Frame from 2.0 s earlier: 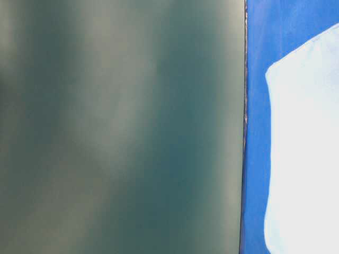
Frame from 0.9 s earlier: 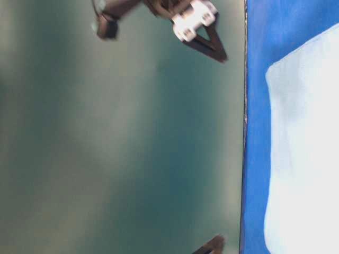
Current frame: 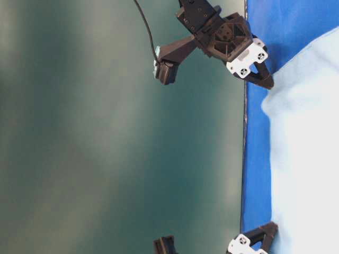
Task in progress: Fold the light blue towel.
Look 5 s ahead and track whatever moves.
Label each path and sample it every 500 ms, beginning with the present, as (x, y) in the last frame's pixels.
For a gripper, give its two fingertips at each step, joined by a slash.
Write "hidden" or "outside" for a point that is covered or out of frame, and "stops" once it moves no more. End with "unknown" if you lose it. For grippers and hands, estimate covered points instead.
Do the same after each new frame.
light blue towel: (308, 149) (308, 148) (303, 147) (311, 144) (321, 141) (325, 140) (326, 141) (326, 142) (326, 142) (326, 143) (316, 143)
left gripper: (273, 223)/(276, 226) (266, 220)/(270, 223) (244, 210)/(247, 212) (273, 238)/(276, 241) outside outside outside (280, 243)/(297, 251) (304, 240)/(326, 245) (322, 243)/(326, 247) (299, 247)/(304, 250)
right gripper: (270, 88)/(273, 85) (269, 80)/(272, 77) (248, 76)/(251, 73) (267, 59)/(270, 56) (301, 39)/(305, 35) (324, 28)/(328, 23) (311, 28)/(323, 21) (280, 50)/(285, 45) (314, 54)/(318, 50) (319, 53)/(323, 49) (290, 56)/(294, 52)

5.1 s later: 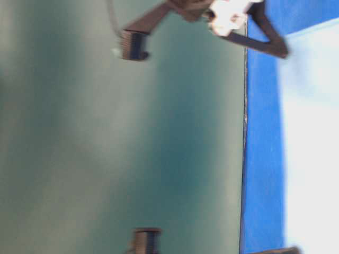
light blue towel: (314, 143) (261, 138) (249, 137) (249, 118) (247, 92) (245, 48) (256, 6) (304, 29) (302, 74) (304, 79) (306, 83)
left gripper: (295, 248)/(299, 251) (215, 243)/(220, 247) (187, 228)/(193, 231) (177, 142)/(183, 146) (168, 66)/(176, 71) outside outside (272, 14)/(281, 14) (309, 74)/(317, 78) (324, 91)/(331, 95) (265, 150)/(271, 154)
right gripper: (284, 57)/(288, 52) (204, 36)/(208, 32) (189, 41)/(193, 37) (175, 73)/(178, 69) (161, 98)/(165, 95) outside outside (219, 80)/(223, 77) (230, 112)/(235, 108) (227, 111)/(232, 107) (198, 79)/(202, 76)

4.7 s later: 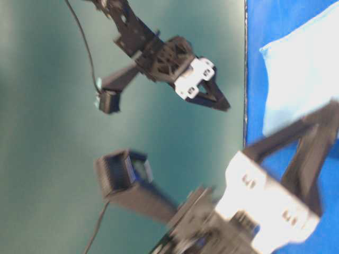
light blue towel: (306, 82) (306, 83) (306, 83) (306, 83) (306, 83) (306, 83) (307, 84) (307, 84) (297, 88) (295, 90) (306, 87)
left gripper: (334, 104)/(338, 107) (216, 184)/(221, 188) (177, 220)/(183, 223) (173, 214)/(179, 217) (212, 178)/(217, 181) (260, 136)/(265, 140) (271, 128)/(276, 131) (272, 128)/(276, 131) (250, 130)/(254, 133) (249, 134)/(254, 137) (288, 141)/(294, 144)
right gripper: (225, 110)/(229, 106) (178, 56)/(183, 53) (165, 12)/(170, 10) (167, 7)/(172, 4) (209, 28)/(214, 25) (259, 53)/(264, 50) (271, 60)/(275, 56) (272, 61)/(276, 57) (253, 61)/(257, 57) (247, 55)/(251, 51) (272, 38)/(277, 34)

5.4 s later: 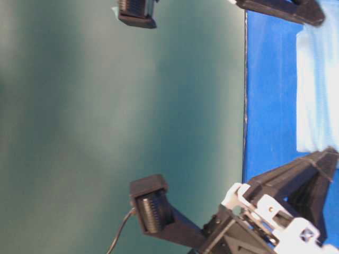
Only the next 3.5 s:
left gripper: (329, 149)/(337, 153) (278, 172)/(287, 185) (226, 195)/(237, 217) (184, 214)/(196, 242) outside outside outside outside

